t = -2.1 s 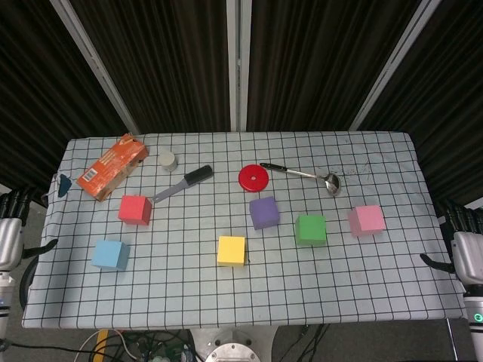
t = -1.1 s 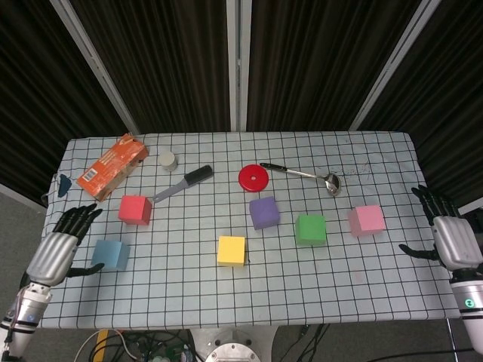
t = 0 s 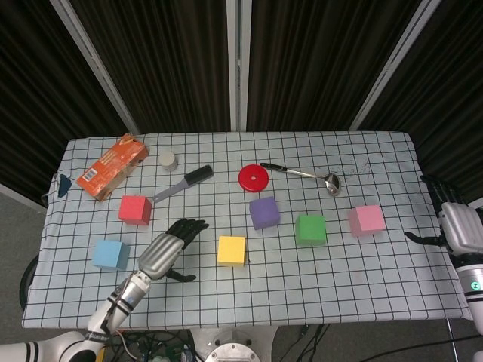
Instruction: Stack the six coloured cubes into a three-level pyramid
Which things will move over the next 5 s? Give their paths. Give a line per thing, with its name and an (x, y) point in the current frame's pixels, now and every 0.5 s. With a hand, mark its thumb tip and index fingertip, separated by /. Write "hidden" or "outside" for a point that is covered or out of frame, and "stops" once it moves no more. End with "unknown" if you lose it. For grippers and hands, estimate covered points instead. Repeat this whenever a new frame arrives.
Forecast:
yellow cube: (232, 251) (232, 251) (231, 248) (228, 231) (227, 219) (226, 220) (220, 225) stops
left robot hand: (195, 277)/(208, 225) (215, 275)/(230, 227) (221, 266)/(234, 219) (222, 246)/(227, 199) (222, 234)/(224, 188) (220, 235)/(224, 190) (213, 240)/(222, 195) (211, 242)/(220, 197) (173, 234)/(176, 185) (101, 228)/(86, 178) (62, 239)/(32, 192)
right robot hand: (405, 233)/(420, 176) (411, 233)/(429, 179) (416, 235)/(437, 181) (419, 236)/(442, 183) (419, 236)/(440, 184) (416, 235)/(435, 183) (415, 235)/(431, 182) (413, 237)/(427, 183) (390, 229)/(398, 175) (335, 221)/(327, 170) (283, 224)/(262, 180)

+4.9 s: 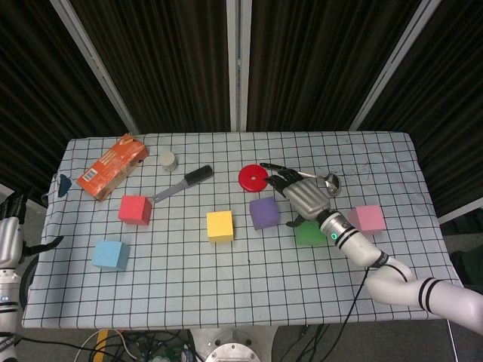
purple cube: (264, 213) (264, 213) (265, 214) (258, 218) (250, 224) (245, 225) stops
left robot hand: (63, 237)/(32, 190) (62, 247)/(32, 200) (63, 250)/(35, 202) (64, 254)/(36, 205) (64, 256)/(38, 207) (64, 257)/(38, 208) (64, 258)/(38, 210) (64, 259)/(39, 211) (64, 259)/(39, 212) (64, 259)/(38, 211) (68, 258)/(44, 210)
right robot hand: (286, 224)/(264, 179) (272, 225)/(251, 186) (270, 224)/(248, 185) (262, 229)/(242, 188) (253, 234)/(234, 193) (249, 235)/(230, 194) (248, 235)/(229, 193) (247, 235)/(228, 194) (249, 240)/(227, 198) (264, 236)/(242, 191) (309, 243)/(288, 197)

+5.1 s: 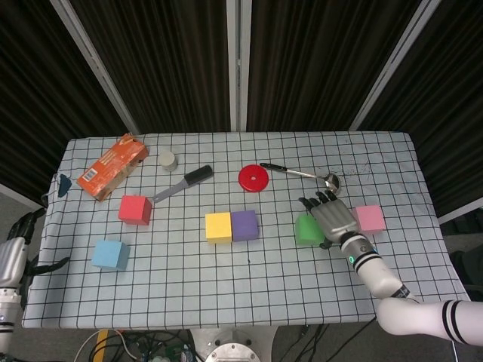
green cube: (310, 230) (310, 230) (306, 225) (284, 222) (274, 223) (273, 224) (272, 225) (271, 225) stops
left robot hand: (69, 258)/(45, 210) (74, 259)/(51, 212) (74, 261)/(51, 213) (74, 261)/(52, 213) (74, 261)/(52, 213) (74, 261)/(52, 213) stops
right robot hand: (320, 245)/(299, 199) (319, 246)/(300, 201) (308, 237)/(289, 192) (285, 234)/(266, 190) (275, 234)/(256, 191) (274, 235)/(255, 193) (273, 236)/(253, 193) (272, 236)/(253, 194) (272, 235)/(252, 193) (270, 235)/(248, 194) (269, 235)/(246, 194)

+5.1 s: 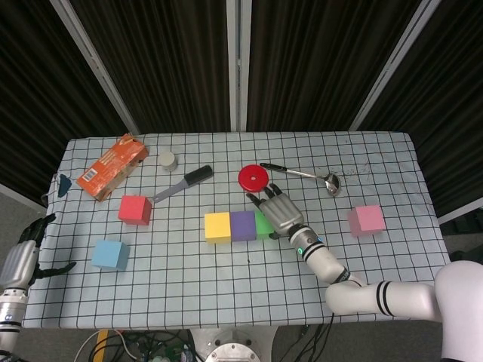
left robot hand: (75, 262)/(55, 216) (76, 263)/(56, 216) (77, 263)/(57, 216) (77, 263)/(57, 216) (78, 262)/(58, 216) (78, 263)/(58, 216) (78, 263)/(58, 216) (77, 263)/(58, 216) (76, 262)/(57, 215) (94, 249)/(79, 197) (118, 228)/(123, 178)
right robot hand: (269, 235)/(246, 195) (269, 236)/(247, 195) (270, 237)/(248, 195) (271, 236)/(249, 194) (271, 236)/(250, 194) (268, 236)/(247, 195) (268, 236)/(246, 195) (270, 234)/(249, 192) (272, 232)/(253, 188) (315, 206)/(311, 151) (335, 205)/(334, 146)

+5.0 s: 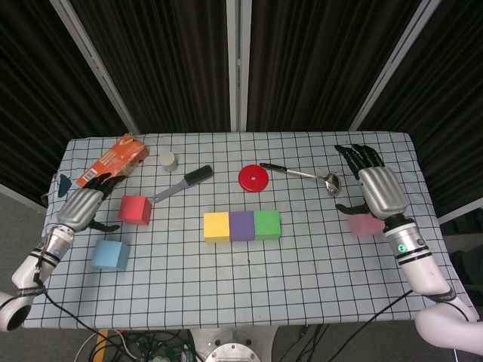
red cube: (135, 210) (135, 209) (136, 208) (157, 205) (197, 204) (228, 205) (243, 211) (246, 215) stops
left robot hand: (120, 226)/(126, 176) (124, 220)/(130, 175) (131, 219)/(136, 176) (151, 217)/(157, 171) (192, 217)/(197, 168) (224, 217)/(229, 170) (239, 222)/(244, 175) (242, 226)/(248, 180) (240, 228)/(245, 182) (239, 229)/(244, 182) (235, 228)/(241, 180)
right robot hand: (336, 205)/(335, 146) (342, 208)/(343, 148) (348, 207)/(352, 148) (364, 202)/(375, 142) (382, 202)/(399, 142) (393, 204)/(414, 144) (401, 208)/(423, 148) (404, 208)/(428, 150) (403, 206)/(426, 148) stops

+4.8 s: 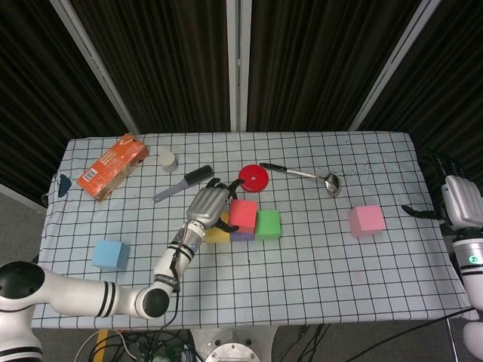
light blue cube: (111, 256) (111, 256) (111, 256) (111, 256) (111, 256) (111, 256) (111, 256) (107, 244) (100, 238) (91, 239) (86, 242)
left robot hand: (239, 228)/(244, 181) (229, 228)/(236, 178) (170, 239)/(174, 186) (118, 266)/(124, 214) (100, 269)/(103, 218) (102, 268)/(101, 218) (107, 268)/(107, 220) (106, 256)/(103, 209) (99, 250)/(92, 203) (90, 252)/(82, 205) (85, 254)/(76, 207)
right robot hand: (402, 207)/(425, 149) (400, 207)/(421, 149) (385, 204)/(400, 145) (373, 206)/(384, 148) (365, 208)/(374, 150) (360, 210)/(368, 152) (360, 211)/(369, 154) (343, 216)/(346, 158) (307, 225)/(300, 168) (261, 229)/(256, 176) (248, 231)/(241, 179)

